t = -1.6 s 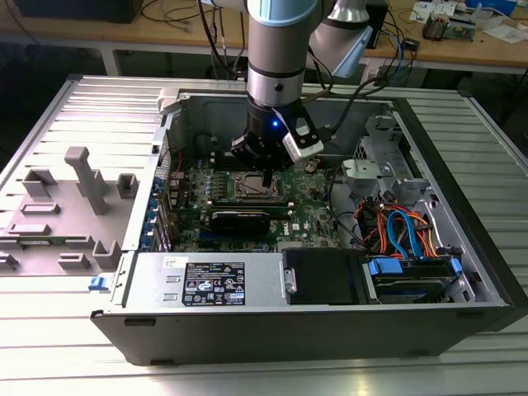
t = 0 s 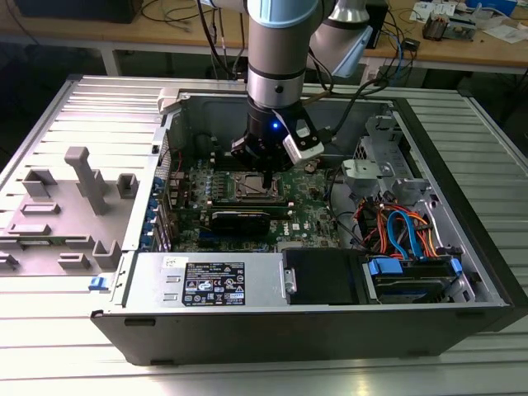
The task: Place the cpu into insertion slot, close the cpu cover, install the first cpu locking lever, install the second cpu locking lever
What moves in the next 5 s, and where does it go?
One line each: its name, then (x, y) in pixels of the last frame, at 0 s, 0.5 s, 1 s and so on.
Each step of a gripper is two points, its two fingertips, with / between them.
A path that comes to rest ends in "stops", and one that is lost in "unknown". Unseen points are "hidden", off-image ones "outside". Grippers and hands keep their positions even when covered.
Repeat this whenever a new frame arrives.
gripper: (267, 185)/(267, 185) (267, 185)/(267, 185) (267, 185)/(267, 185) (267, 187)/(266, 187) (266, 189)/(265, 189) (265, 188)/(264, 188) (263, 190)/(262, 190) (260, 191)/(260, 191) (256, 191)/(255, 191) stops

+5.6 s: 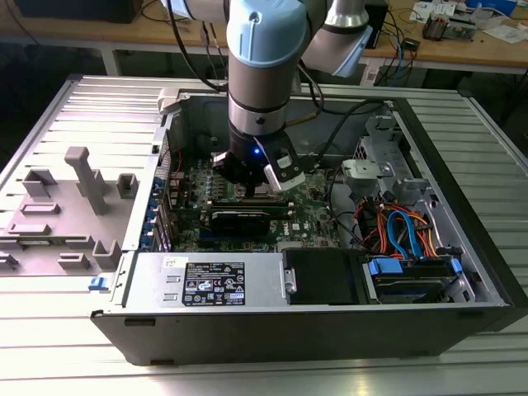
gripper: (249, 193)/(249, 193) (244, 194)/(244, 194) (238, 195)/(238, 195) (239, 195)/(238, 195) (239, 195)/(238, 195) (237, 196)/(237, 196) (235, 197)/(235, 197) stops

